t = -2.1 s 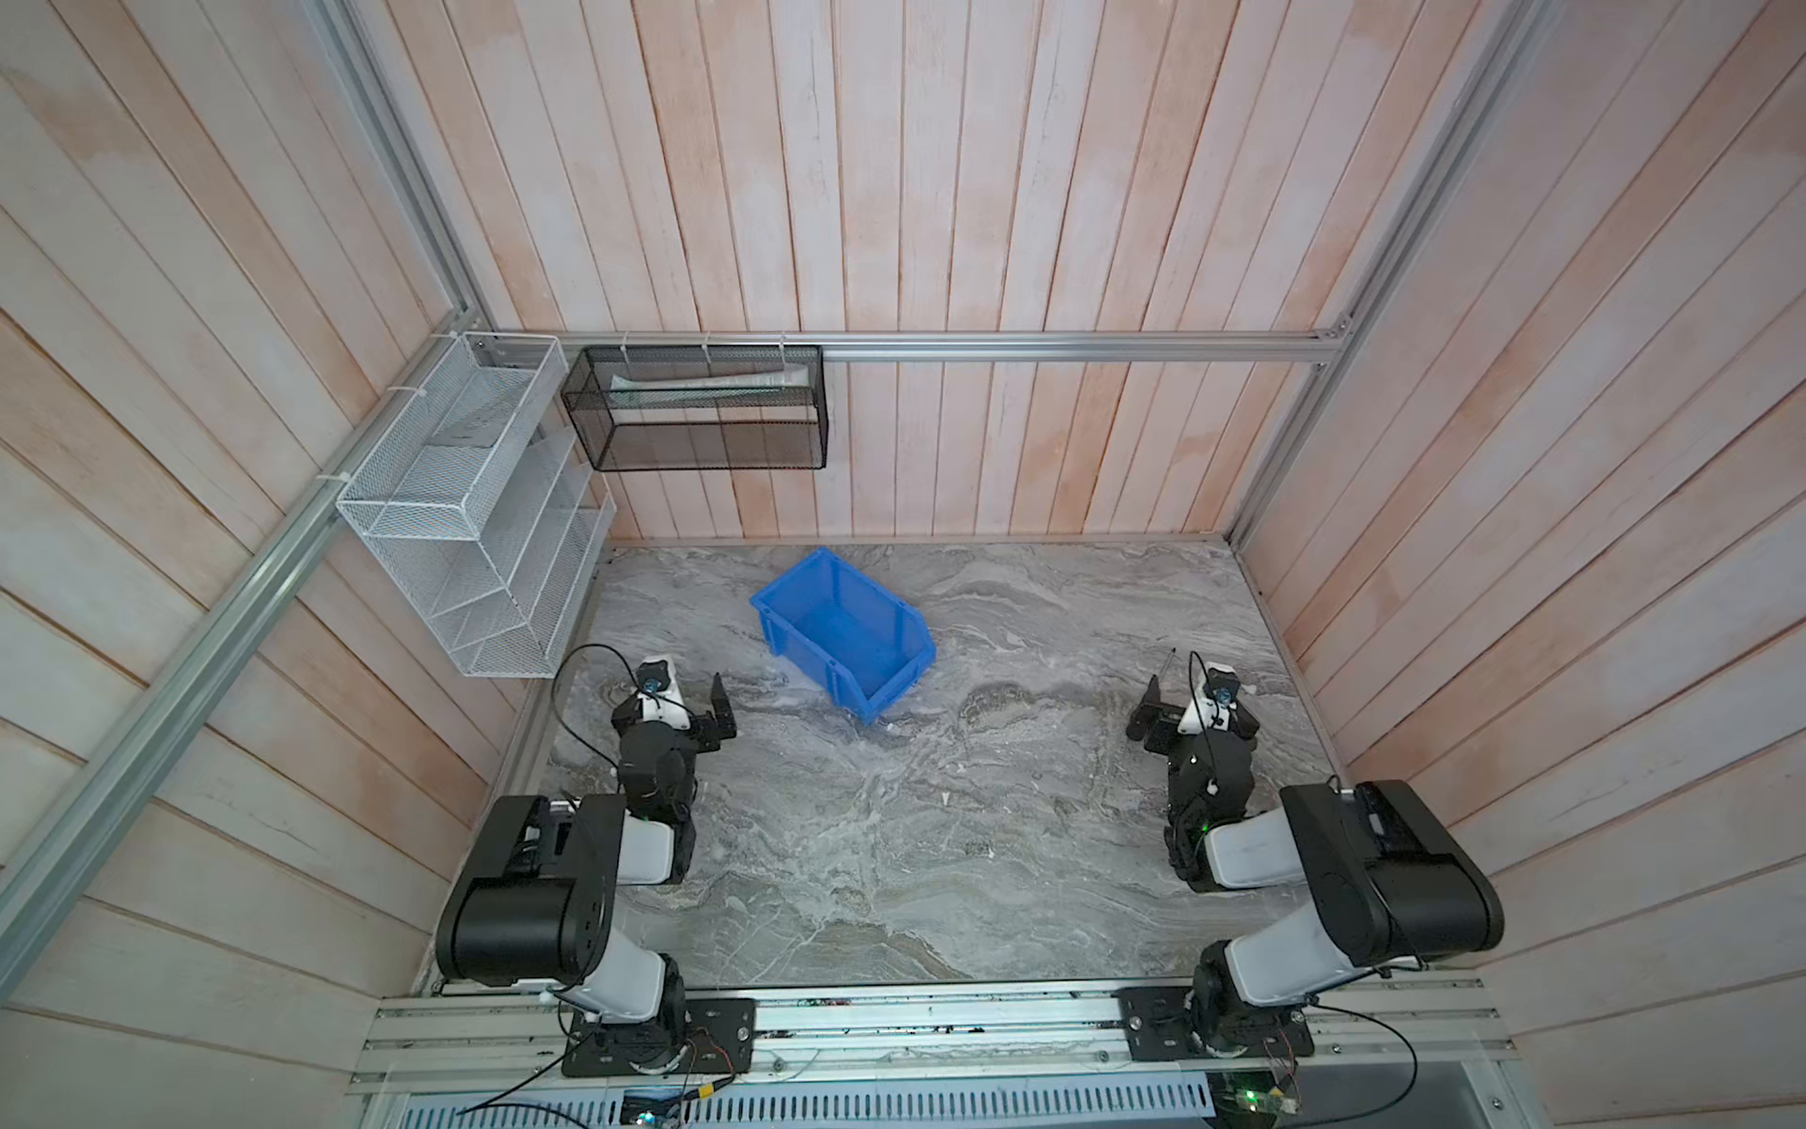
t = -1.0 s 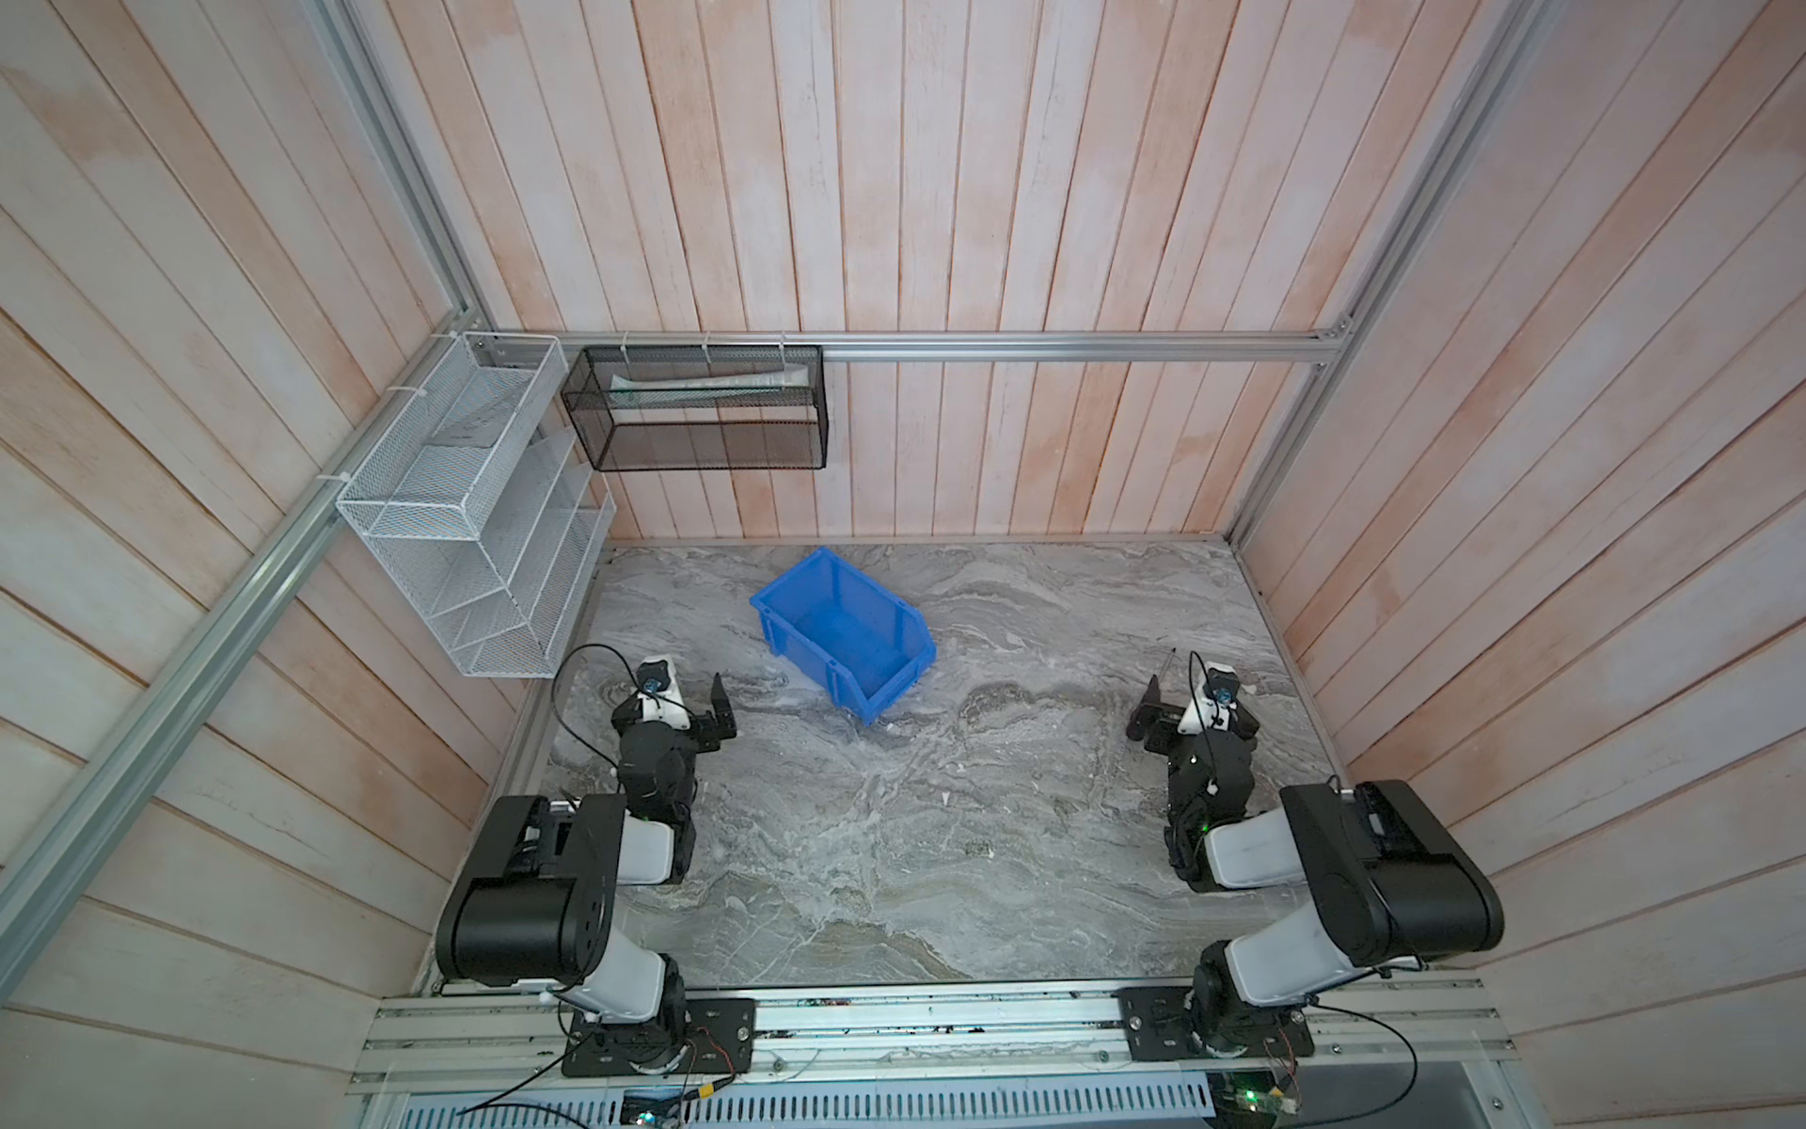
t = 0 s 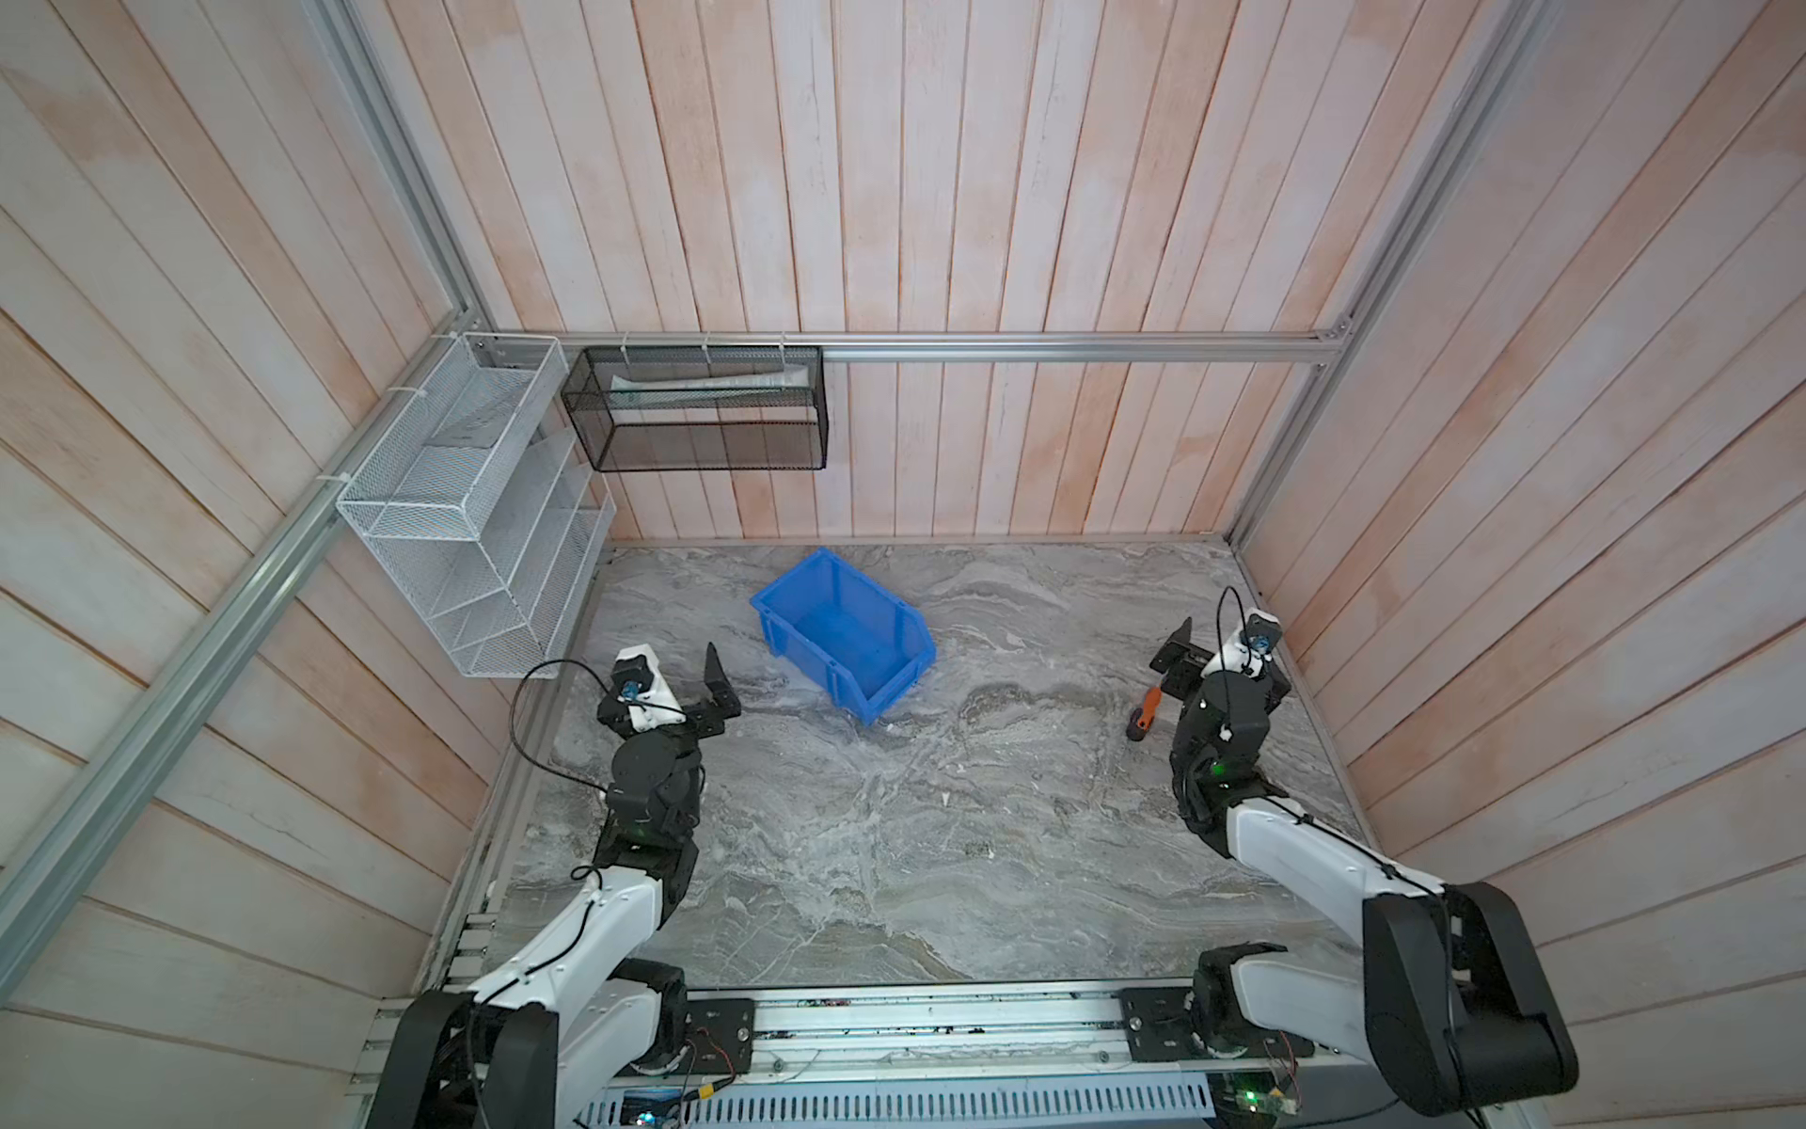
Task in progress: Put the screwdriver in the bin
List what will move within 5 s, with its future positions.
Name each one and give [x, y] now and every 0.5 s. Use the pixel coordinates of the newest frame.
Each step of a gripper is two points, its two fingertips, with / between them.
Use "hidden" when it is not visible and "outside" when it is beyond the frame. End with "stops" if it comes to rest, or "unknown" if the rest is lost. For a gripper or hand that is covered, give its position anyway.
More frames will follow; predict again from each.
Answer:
orange-handled screwdriver: [1154, 694] [1154, 694] [1154, 694] [1154, 694] [1154, 693] [1150, 685] [1130, 656] [1035, 608] [927, 599] [881, 625] [866, 627]
left gripper: [624, 646]/[711, 641] [804, 618]/[892, 621] [934, 612]/[1002, 646] [951, 629]/[1010, 666] [940, 626]/[1003, 663] [930, 623]/[995, 660] [918, 621]/[983, 653] [879, 621]/[925, 639] [830, 639]/[854, 643] stops
right gripper: [1188, 615]/[1270, 627] [1182, 610]/[1261, 624] [1123, 660]/[1177, 663] [1120, 694]/[1165, 697] [1126, 708]/[1160, 711] [1128, 703]/[1148, 706] [1115, 683]/[1134, 683] [1029, 645]/[1048, 644] [935, 636]/[949, 628] [888, 657]/[903, 649] [869, 656]/[885, 647]

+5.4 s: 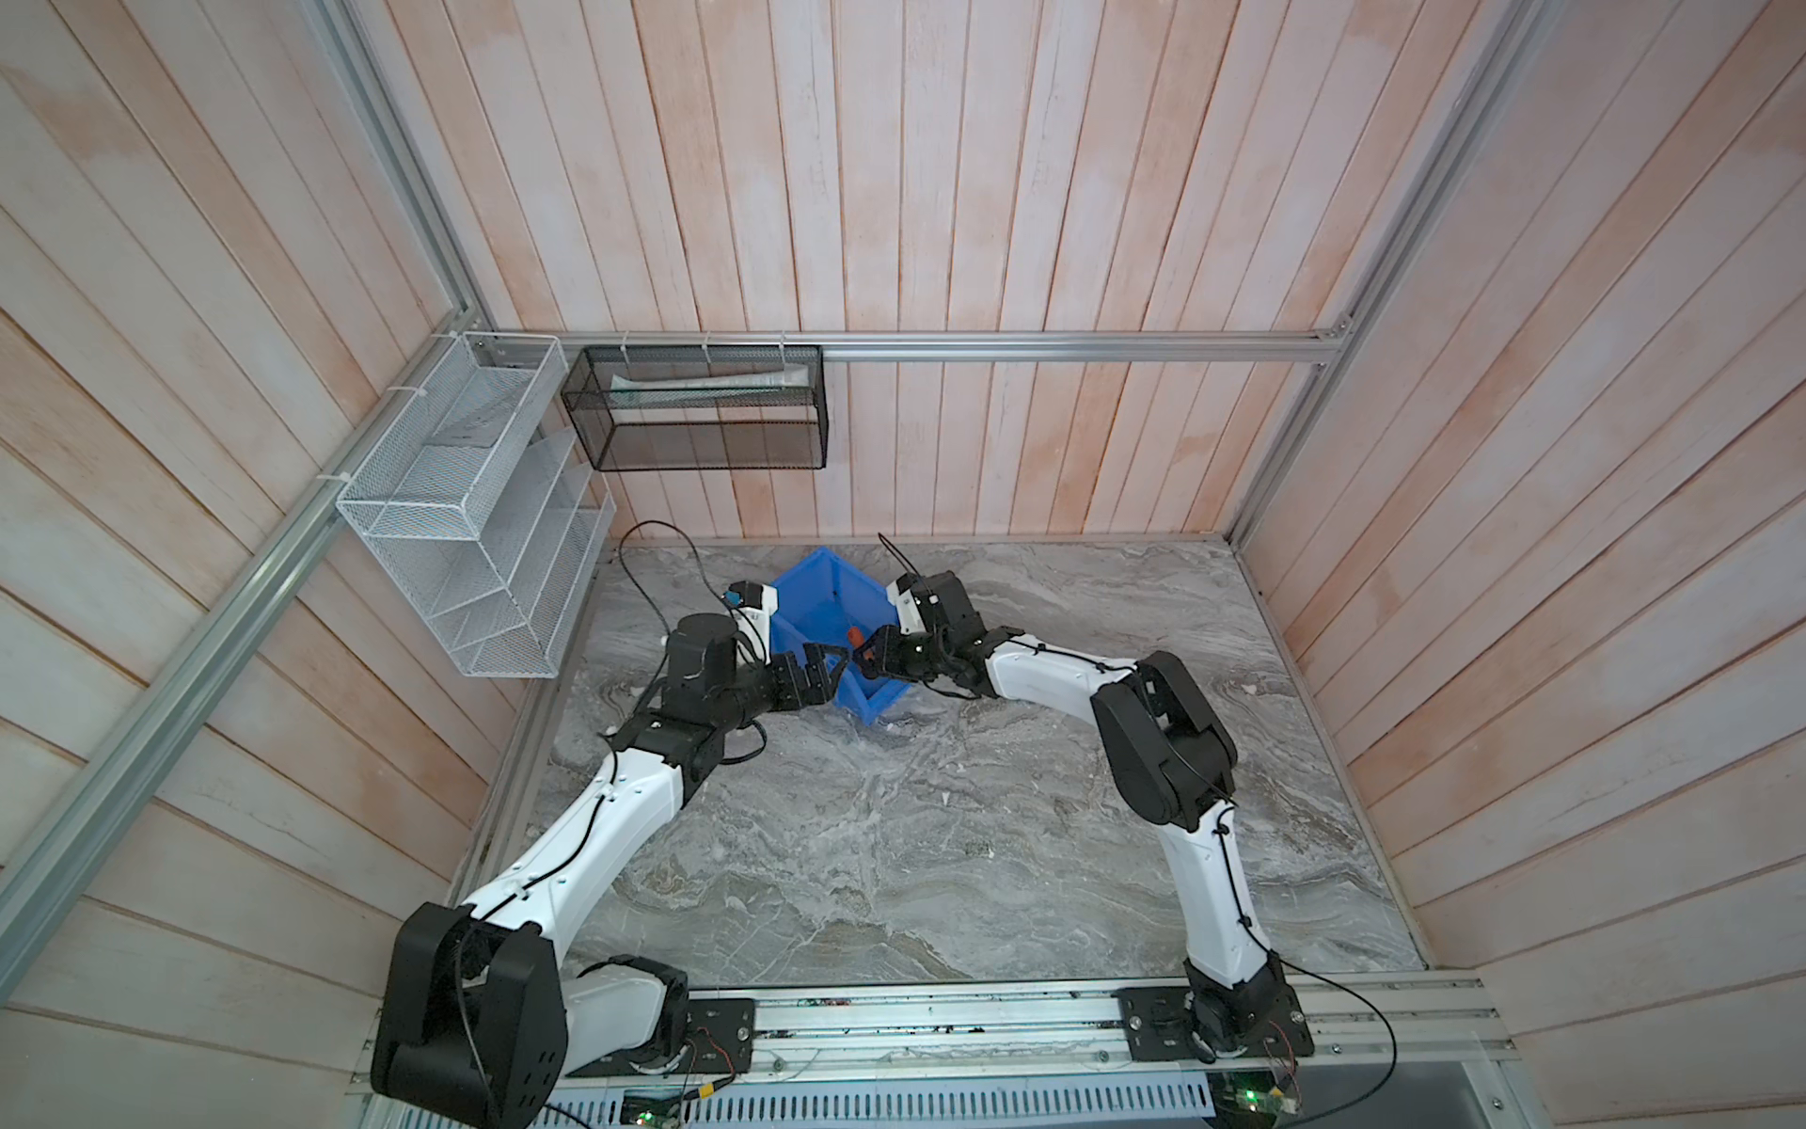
left gripper: [827, 646]/[852, 652] [823, 649]/[848, 658] [820, 649]/[845, 658] [805, 644]/[832, 649] [782, 635]/[813, 635] [659, 661]/[721, 652] [583, 720]/[651, 677] [586, 709]/[656, 667] [617, 699]/[693, 676] [652, 694]/[734, 691] [644, 670]/[724, 668]
right gripper: [852, 655]/[869, 646] [848, 651]/[868, 640] [845, 650]/[873, 633] [862, 633]/[890, 617] [892, 607]/[914, 596] [1066, 663]/[1100, 626] [1186, 690]/[1252, 720] [1214, 699]/[1286, 749] [1192, 700]/[1265, 739] [1163, 700]/[1239, 725] [1167, 691]/[1244, 714]

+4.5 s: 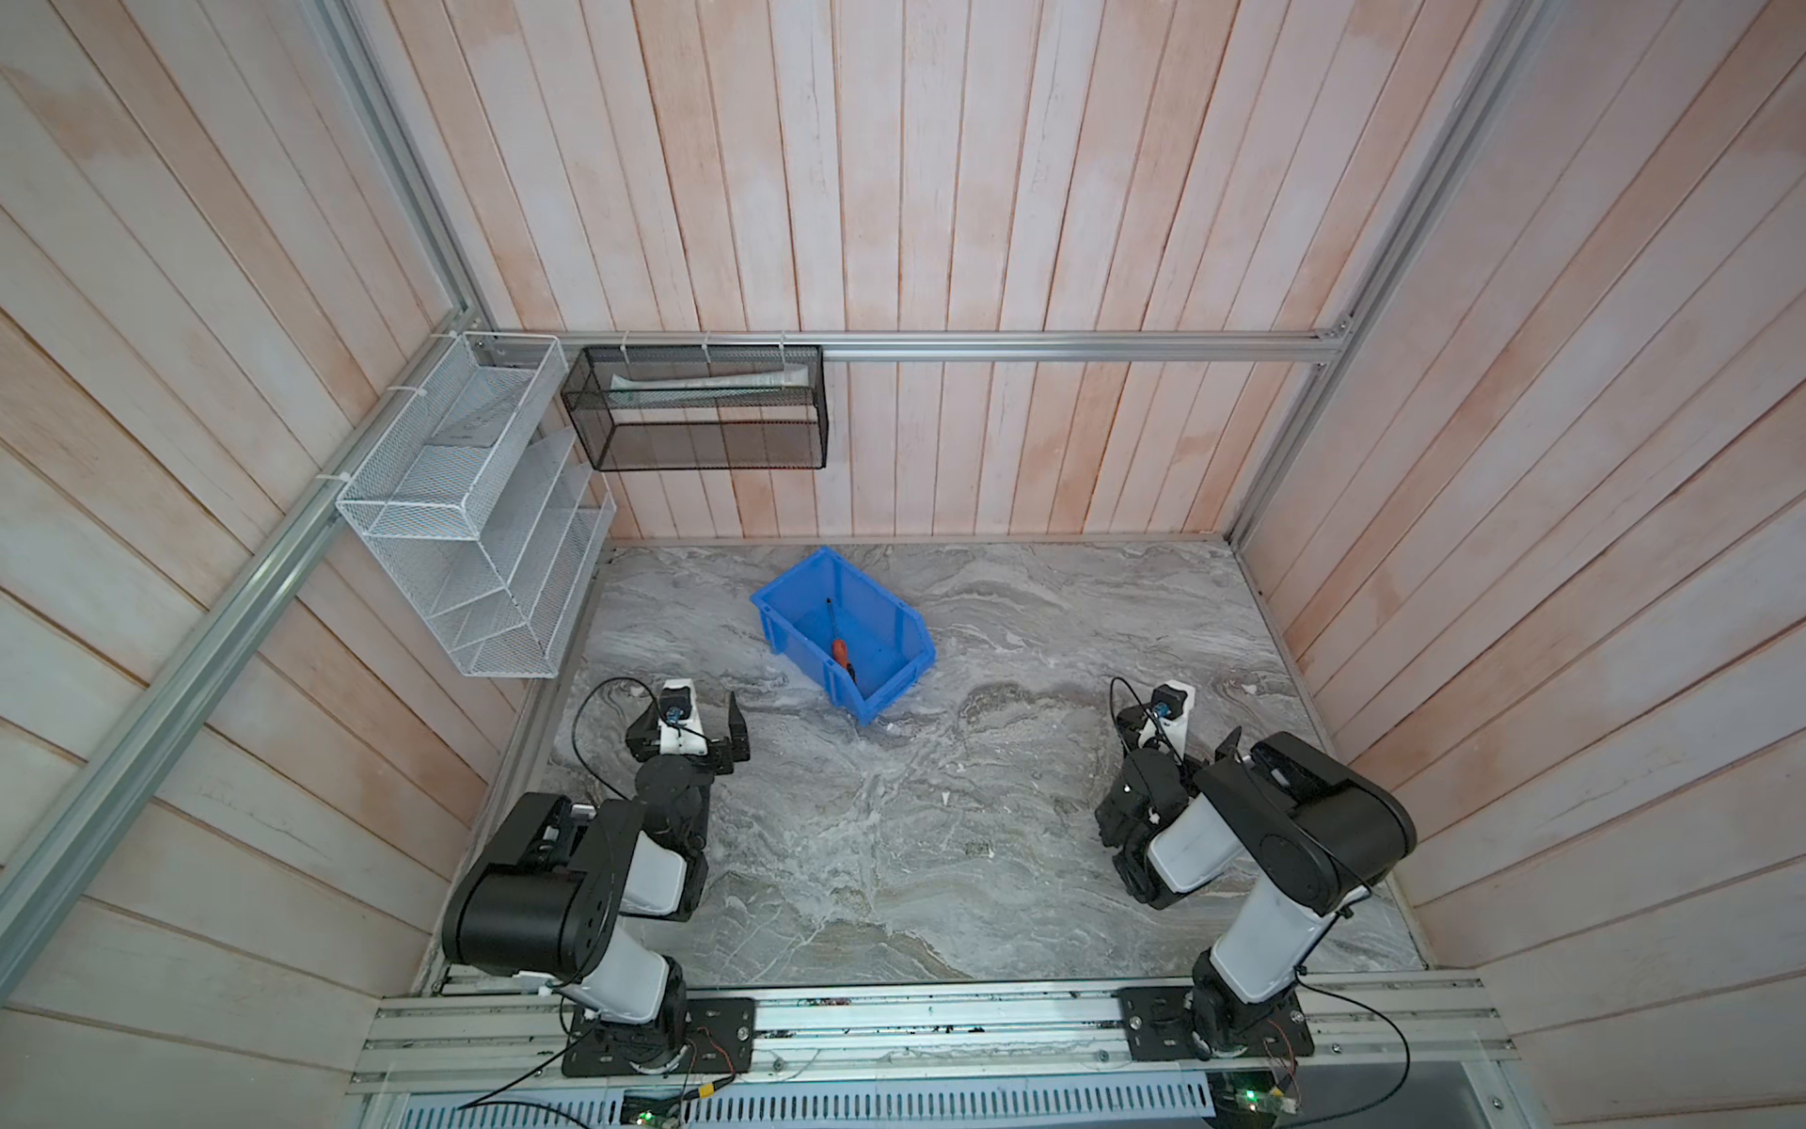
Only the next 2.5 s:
right gripper: [1163, 700]/[1239, 725] [1167, 691]/[1244, 714] [1176, 679]/[1254, 698] [1163, 668]/[1243, 677] stops

